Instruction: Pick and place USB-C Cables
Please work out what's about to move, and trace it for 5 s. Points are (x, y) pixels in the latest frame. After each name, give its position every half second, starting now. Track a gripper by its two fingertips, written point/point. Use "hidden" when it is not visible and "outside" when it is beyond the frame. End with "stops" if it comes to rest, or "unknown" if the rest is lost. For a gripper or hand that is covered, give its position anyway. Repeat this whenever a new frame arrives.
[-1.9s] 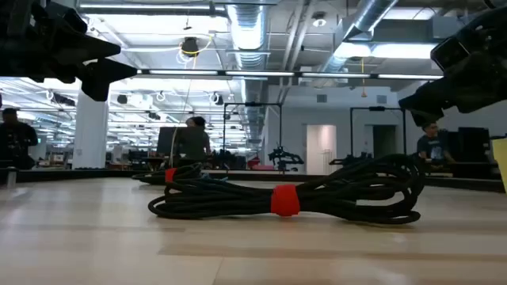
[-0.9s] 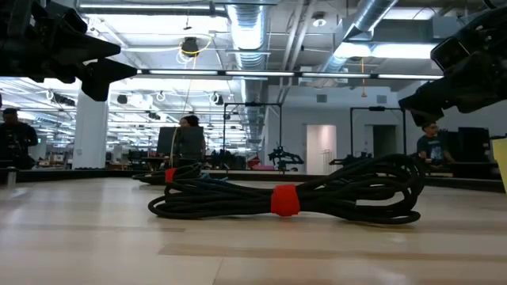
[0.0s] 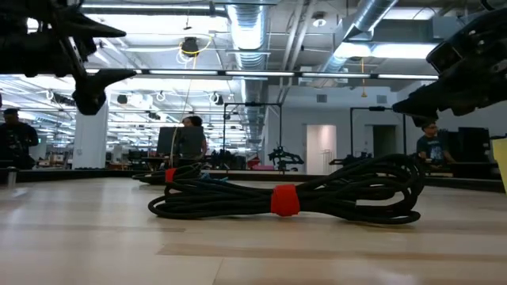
robot's left gripper: (134, 71)/(125, 35) (136, 84)/(136, 52) (136, 54)/(129, 20) (144, 41)/(141, 4) (153, 54)/(157, 19) (153, 54)/(158, 21) (160, 62)/(168, 30) (173, 73)/(182, 42) (173, 77)/(184, 47) stops
robot's right gripper: (409, 97)/(393, 109) (400, 95)/(389, 111) (385, 93)/(385, 116) (381, 7)/(374, 32) (337, 51)/(346, 67) (318, 85)/(331, 96) (364, 135)/(377, 137) (347, 166)/(359, 165) (342, 190)/(352, 189) (348, 186)/(349, 186) (368, 97)/(368, 97)

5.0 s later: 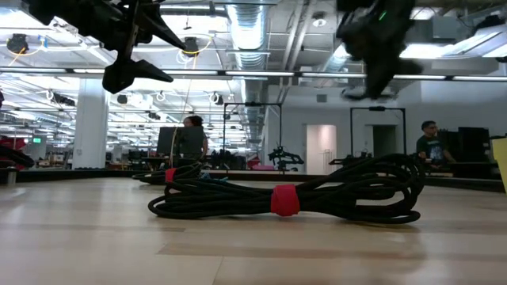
large black cable bundle with red strap: (286, 195) (286, 195) (286, 195) (286, 195) (286, 195) (286, 195) (286, 195) (286, 195) (286, 195) (302, 189) (385, 37)
small dark cable bundle: (369, 95) (457, 66) hidden hidden hidden hidden hidden hidden hidden hidden hidden
robot's left gripper: (173, 78)/(184, 47) (173, 77)/(184, 47) (173, 77)/(184, 47) (172, 78)/(183, 48) (172, 79)/(182, 49) (172, 77)/(181, 46) (172, 73)/(179, 40) (171, 74)/(177, 42) (169, 79)/(176, 48) (167, 85)/(176, 57) (164, 87)/(175, 59)
robot's right gripper: (368, 97)/(368, 97) (476, 50)/(476, 50) outside outside outside (504, 38)/outside (313, 5)/(313, 38) (283, 104)/(282, 130) (290, 216)/(290, 210) (299, 202)/(301, 202) (377, 43)/(379, 45)

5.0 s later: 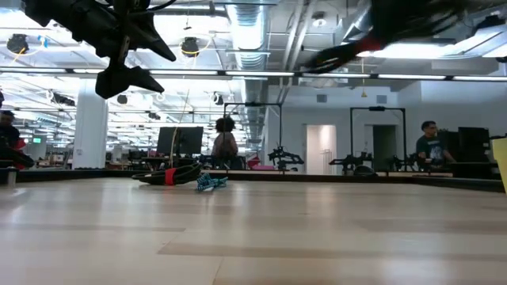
large black cable bundle with red strap: (385, 37) (497, 70) hidden hidden hidden hidden hidden hidden hidden hidden hidden
small black cable bundle with red strap: (168, 175) (168, 175) (168, 175) (168, 175) (168, 175) (168, 175) (172, 165) (184, 140) hidden hidden hidden
yellow plastic bin: (501, 163) (501, 163) (497, 166) (493, 169) stops
robot's left gripper: (164, 87)/(175, 59) (164, 89)/(176, 60) (162, 93)/(175, 65) (162, 93)/(176, 65) (161, 95)/(173, 68) (155, 142)/(157, 138) (154, 191)/(153, 191) (173, 146)/(173, 146) outside outside outside
robot's right gripper: (377, 43)/(379, 45) outside outside outside (477, 66)/outside (327, 64)/(345, 80) (323, 63)/(341, 78) (313, 40)/(331, 58) outside outside outside

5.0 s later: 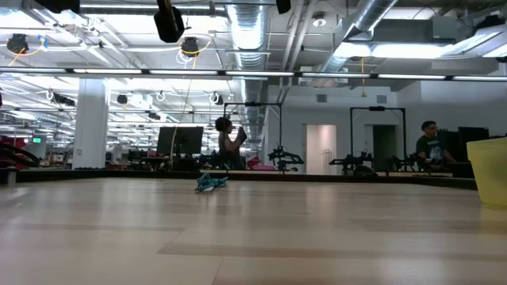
teal braided cable bundle: (212, 183) (212, 183) (212, 183) (212, 183) (212, 183) (212, 183) (212, 183) (212, 183) (212, 183) (215, 184) (212, 165)
robot's left gripper: outside outside (213, 20)/outside (209, 45)/(212, 18) (202, 77)/(210, 55) (194, 92)/(203, 74) (193, 94)/(203, 76) (196, 134)/(209, 121) (202, 180)/(218, 171) (213, 191)/(222, 190) (220, 184)/(220, 184)
robot's right gripper: outside outside (375, 15)/(378, 17) outside outside outside outside outside outside outside (490, 96)/outside

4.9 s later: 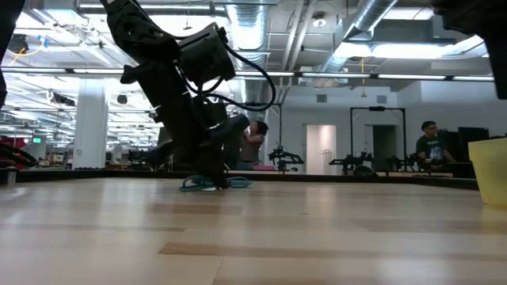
teal braided cable bundle: (215, 183) (196, 93) hidden hidden hidden hidden hidden hidden hidden (271, 12) (371, 36)
robot's left gripper: (219, 190)/(219, 190) (222, 98)/(222, 98) outside outside outside outside outside outside outside (218, 12)/outside (190, 31)/(198, 8)
robot's right gripper: (504, 98)/outside (431, 85)/(455, 96) (284, 4)/(302, 35) outside outside outside outside outside outside outside (343, 34)/(343, 35)

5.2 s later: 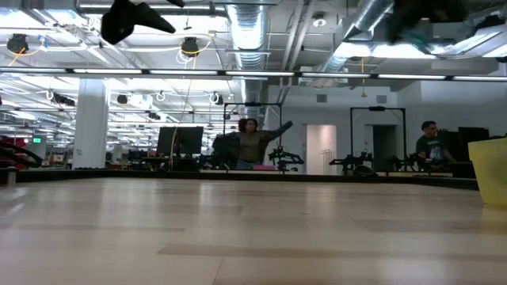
teal braided cable bundle: (415, 37) (488, 39) hidden hidden hidden hidden hidden hidden hidden hidden hidden
robot's left gripper: (175, 29)/(183, 7) (168, 34)/(177, 14) (168, 34)/(177, 12) (167, 34)/(176, 12) (154, 2)/outside outside outside outside outside outside (123, 39)/(109, 15)
robot's right gripper: (386, 40)/(387, 40) outside outside outside outside outside outside/(424, 3) outside outside outside (417, 6)/(400, 34)

